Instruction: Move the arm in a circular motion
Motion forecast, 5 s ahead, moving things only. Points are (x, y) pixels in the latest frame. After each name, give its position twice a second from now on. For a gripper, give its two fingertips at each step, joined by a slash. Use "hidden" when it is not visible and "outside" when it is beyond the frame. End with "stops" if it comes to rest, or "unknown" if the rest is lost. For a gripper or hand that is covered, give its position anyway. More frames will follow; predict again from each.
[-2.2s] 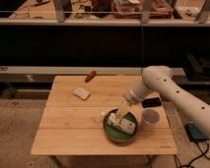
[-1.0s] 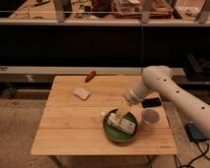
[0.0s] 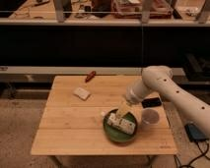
robot's right gripper: (123, 97)/(118, 116) (123, 97)/(118, 116) (108, 100)/(108, 109) (92, 91)/(92, 92) (104, 81)/(104, 82) (123, 79)/(122, 79) (133, 82)/(133, 83) (142, 90)/(142, 91) (143, 97)/(143, 99) (138, 112)/(138, 114) (110, 120)/(110, 121)

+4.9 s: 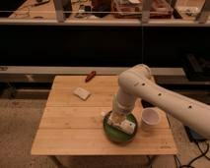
robot's right gripper: (116, 119)/(116, 121) (90, 117)/(91, 118) (85, 95)/(86, 96) (95, 82)/(96, 83) (109, 80)/(109, 81) (122, 79)/(122, 80) (130, 84)/(130, 85) (138, 94)/(138, 95) (137, 104)/(137, 105) (127, 114)/(127, 115) (106, 120)/(107, 122)

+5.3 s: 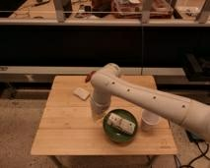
robot's right gripper: (97, 116)/(97, 118) (88, 100)/(88, 101) (93, 87)/(93, 88) (110, 82)/(110, 83) (123, 82)/(124, 83) (138, 88)/(138, 89) (142, 96)/(142, 97) (143, 105)/(144, 106) (130, 114)/(130, 116) (109, 122)/(110, 124) (91, 113)/(92, 114)

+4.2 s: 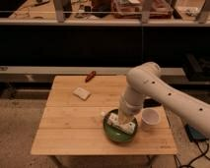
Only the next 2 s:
robot's right gripper: (122, 120)/(123, 122) (101, 120)/(102, 121) (87, 107)/(88, 108) (89, 90)/(89, 91) (99, 81)/(100, 82)

